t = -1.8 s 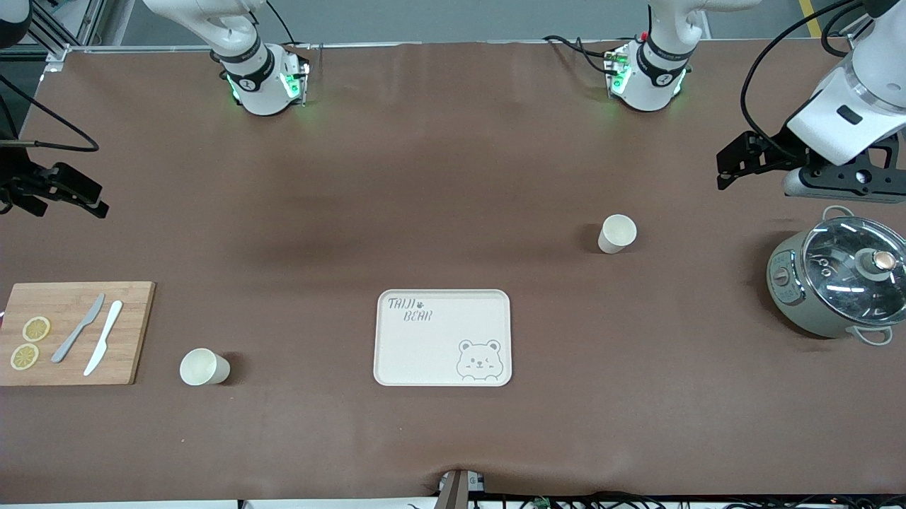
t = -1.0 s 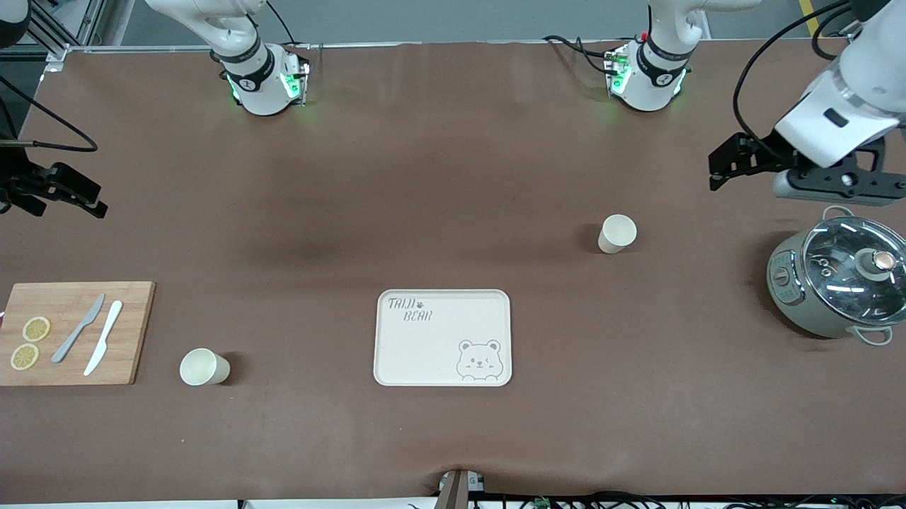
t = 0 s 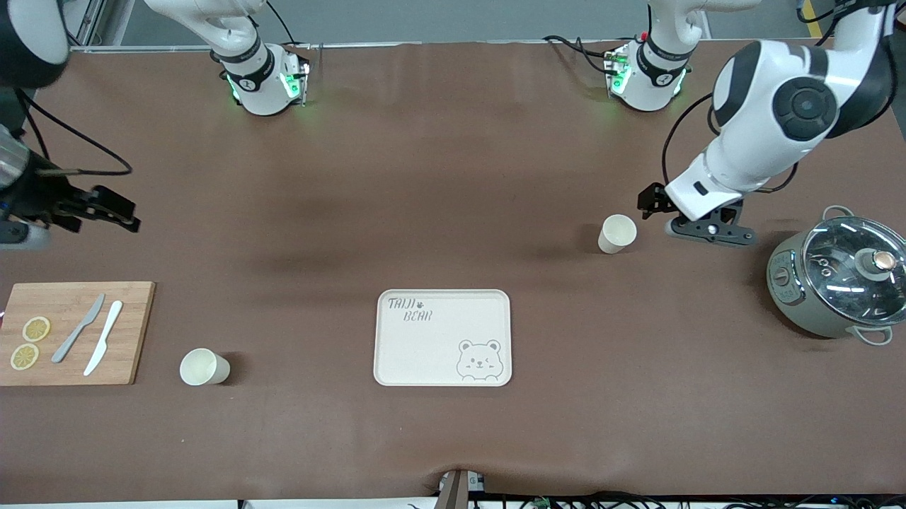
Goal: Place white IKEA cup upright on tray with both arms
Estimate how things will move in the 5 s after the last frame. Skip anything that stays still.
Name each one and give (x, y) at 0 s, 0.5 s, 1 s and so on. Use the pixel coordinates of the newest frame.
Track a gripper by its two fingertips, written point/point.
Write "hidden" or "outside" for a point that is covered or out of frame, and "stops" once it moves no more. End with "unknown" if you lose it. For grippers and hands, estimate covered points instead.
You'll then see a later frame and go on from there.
white cup: (204, 368) (204, 368) (204, 368) (204, 368) (206, 368) (209, 369) (216, 370) (254, 368) (306, 353) (357, 335) (388, 327)
white cup: (617, 233) (617, 233) (617, 233) (617, 233) (617, 233) (620, 235) (626, 240) (626, 256) (570, 276) (528, 302) (494, 321)
robot's left gripper: (645, 216)/(692, 223) (634, 216)/(677, 223) (626, 224)/(665, 230) (623, 231)/(661, 237) (619, 235)/(656, 241) (624, 240)/(651, 245) (637, 246)/(639, 246) (641, 261)/(643, 261) (580, 281)/(582, 281) (531, 307)/(533, 307) (506, 326)/(508, 326)
robot's right gripper: (84, 228)/(138, 228) (141, 283)/(189, 282) (185, 333)/(228, 330) (204, 361)/(245, 355) (204, 367)/(244, 361) (217, 368)/(228, 366) (225, 369)/(226, 369) (264, 366)/(265, 366) (320, 352)/(321, 353) (373, 334)/(374, 334) (402, 329)/(403, 329)

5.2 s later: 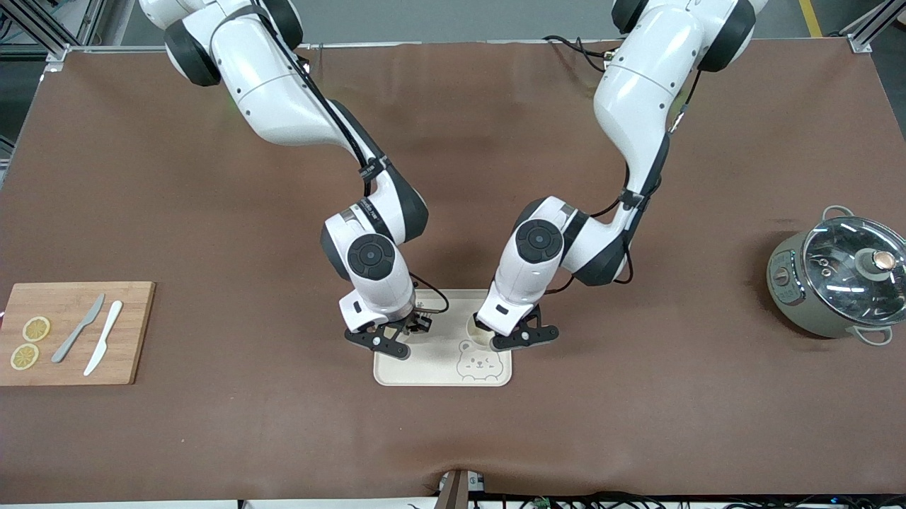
robot's left gripper: (496, 331)/(498, 331) (493, 334)/(495, 333) (487, 323)/(489, 323) (484, 325)/(498, 321) (477, 328)/(516, 317) (539, 325)/(585, 314) (653, 336)/(705, 334) (725, 303)/(780, 308) (738, 269)/(796, 275) (753, 200)/(813, 206) (758, 153)/(818, 159)
robot's right gripper: (405, 329)/(406, 330) (397, 328)/(414, 334) (383, 329)/(421, 341) (339, 338)/(379, 350) (280, 351)/(324, 356) (206, 350)/(255, 353) (146, 323)/(196, 328) (97, 279)/(150, 283) (86, 235)/(139, 236) (74, 213)/(128, 211) (34, 202)/(94, 200)

